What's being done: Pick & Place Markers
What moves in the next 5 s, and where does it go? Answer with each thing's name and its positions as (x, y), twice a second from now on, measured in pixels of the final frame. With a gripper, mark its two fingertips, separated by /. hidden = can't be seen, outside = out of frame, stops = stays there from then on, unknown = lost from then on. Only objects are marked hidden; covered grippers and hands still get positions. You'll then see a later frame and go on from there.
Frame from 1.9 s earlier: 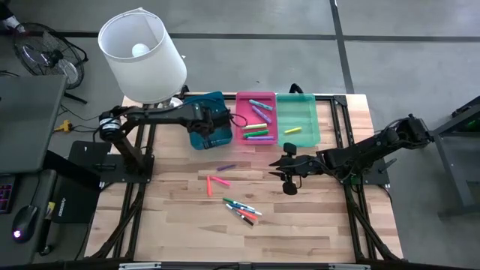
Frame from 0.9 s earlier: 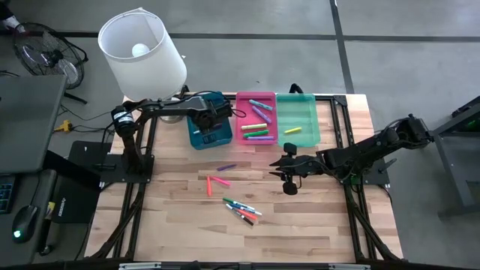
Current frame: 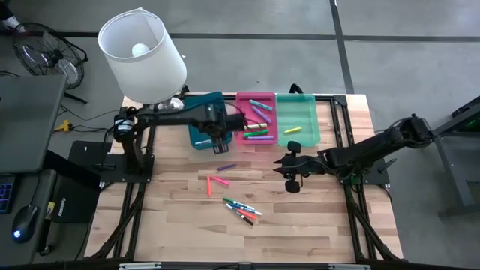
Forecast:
purple highlighter: (226, 167) (226, 167) hidden hidden hidden hidden hidden hidden (251, 167) (276, 160) (279, 161)
robot's left gripper: (219, 127)/(220, 133) (222, 152)/(223, 158) (222, 163)/(223, 169) (223, 161)/(225, 172) (222, 164)/(223, 174) (223, 165)/(224, 173) (223, 169)/(224, 172) (227, 169)/(228, 171) (248, 167)/(248, 169) (274, 161)/(274, 163) (276, 161)/(276, 164)
robot's right gripper: (273, 170)/(273, 164) (283, 172)/(284, 166) (285, 174)/(285, 168) (285, 174)/(285, 168) (285, 174)/(286, 168) (285, 174)/(286, 168) (286, 175)/(286, 169) (284, 175)/(285, 170) (287, 173)/(287, 168) (282, 171)/(283, 164) (282, 169)/(283, 159)

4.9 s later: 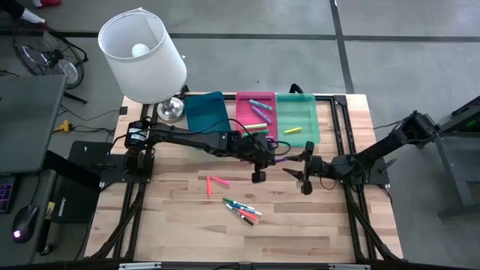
purple highlighter: (278, 160) (281, 161) (282, 160) (281, 159) (283, 151) hidden hidden hidden hidden hidden (293, 135)
robot's left gripper: (275, 162)/(275, 164) (279, 163)/(279, 165) (279, 162)/(279, 165) (273, 159)/(273, 163) (251, 157)/(251, 161) (241, 161)/(242, 164) (227, 164)/(228, 168) (220, 177)/(221, 181) (219, 179)/(220, 183) (215, 181)/(216, 185) (207, 184)/(209, 187)
robot's right gripper: (282, 169)/(283, 159) (280, 165)/(281, 157) (279, 161)/(279, 160) (279, 159)/(279, 157) (280, 150)/(280, 149) (288, 134)/(288, 133) (293, 127)/(293, 126) (295, 132)/(295, 131) (296, 133)/(295, 130) (296, 130)/(297, 125) (286, 140)/(287, 134)

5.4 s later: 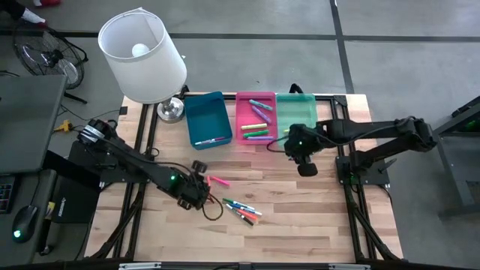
orange highlighter: (209, 185) (209, 186) (210, 186) hidden hidden hidden hidden hidden hidden (263, 172) (277, 164)
robot's left gripper: (204, 182)/(203, 185) (205, 176)/(203, 179) (211, 175)/(204, 179) (213, 179)/(205, 182) (212, 185)/(205, 188) (211, 189)/(203, 193) (207, 189)/(203, 191) (208, 191)/(206, 192) (233, 181)/(232, 182) (267, 170)/(267, 172) (279, 164)/(279, 166)
robot's right gripper: (289, 159)/(288, 153) (292, 168)/(291, 162) (293, 171)/(291, 165) (293, 173)/(292, 167) (293, 173)/(292, 167) (293, 175)/(292, 168) (294, 178)/(293, 171) (285, 186)/(285, 179) (280, 188)/(281, 183) (278, 181)/(278, 175) (276, 171)/(277, 164)

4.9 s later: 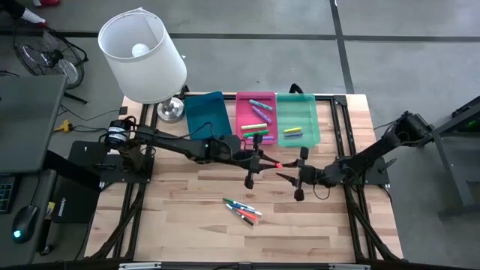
orange highlighter: (277, 164) (278, 164) (278, 165) (279, 166) (275, 162) (284, 146) (295, 128) (302, 117) hidden (297, 124) hidden
robot's left gripper: (279, 164)/(279, 166) (280, 163)/(280, 165) (280, 163)/(280, 165) (280, 162)/(280, 166) (276, 156)/(275, 165) (248, 153)/(247, 161) (230, 162)/(229, 169) (240, 160)/(239, 168) stops
robot's right gripper: (276, 173)/(277, 167) (273, 168)/(274, 161) (267, 167)/(267, 161) (267, 166)/(267, 165) (266, 163)/(266, 162) (274, 149)/(274, 148) (295, 125)/(296, 124) (302, 125)/(302, 124) (300, 130)/(300, 129) (301, 131)/(301, 129) (300, 128)/(300, 123)

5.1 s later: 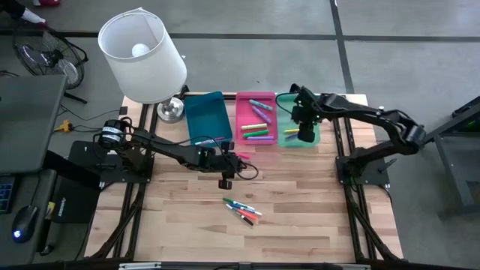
pink highlighter: (241, 156) hidden hidden hidden hidden hidden hidden hidden (248, 167) stops
robot's left gripper: (240, 161)/(240, 168) (240, 160)/(238, 167) (243, 154)/(241, 161) (242, 153)/(240, 160) (242, 150)/(241, 157) (242, 152)/(240, 159) (241, 157)/(239, 163) (239, 163)/(237, 169) (240, 173)/(239, 180) (240, 173)/(240, 180) (237, 176)/(237, 182)
robot's right gripper: (300, 127)/(301, 121) (303, 132)/(305, 124) (304, 149)/(306, 139) (304, 157)/(305, 147) (305, 161)/(305, 151) (306, 164)/(306, 154) (306, 166)/(306, 156) (307, 166)/(307, 155) (307, 166)/(307, 155) (307, 167)/(307, 156) (301, 176)/(301, 165)

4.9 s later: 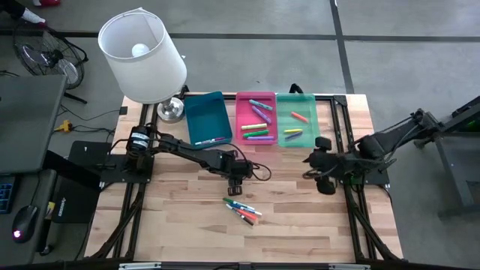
pink highlighter: (250, 167) (251, 167) (263, 168) (276, 168) (285, 167) (287, 167) (288, 168) (289, 167) (292, 160) (296, 144) (299, 129)
robot's left gripper: (238, 176)/(238, 182) (237, 177)/(237, 182) (238, 180)/(238, 181) (260, 175)/(260, 176) (284, 167)/(284, 168) (286, 168)/(286, 170) (286, 169)/(286, 170) (284, 167)/(284, 172) (261, 158)/(261, 165) (244, 159)/(245, 166) (234, 164)/(235, 170)
robot's right gripper: (303, 174)/(303, 163) (296, 176)/(297, 165) (288, 189)/(290, 179) (289, 184)/(291, 174) (288, 180)/(289, 170) (288, 175)/(289, 165) (286, 172)/(287, 166) (286, 170)/(287, 168) (288, 158)/(288, 156) (282, 140)/(283, 138) (293, 122)/(294, 121)

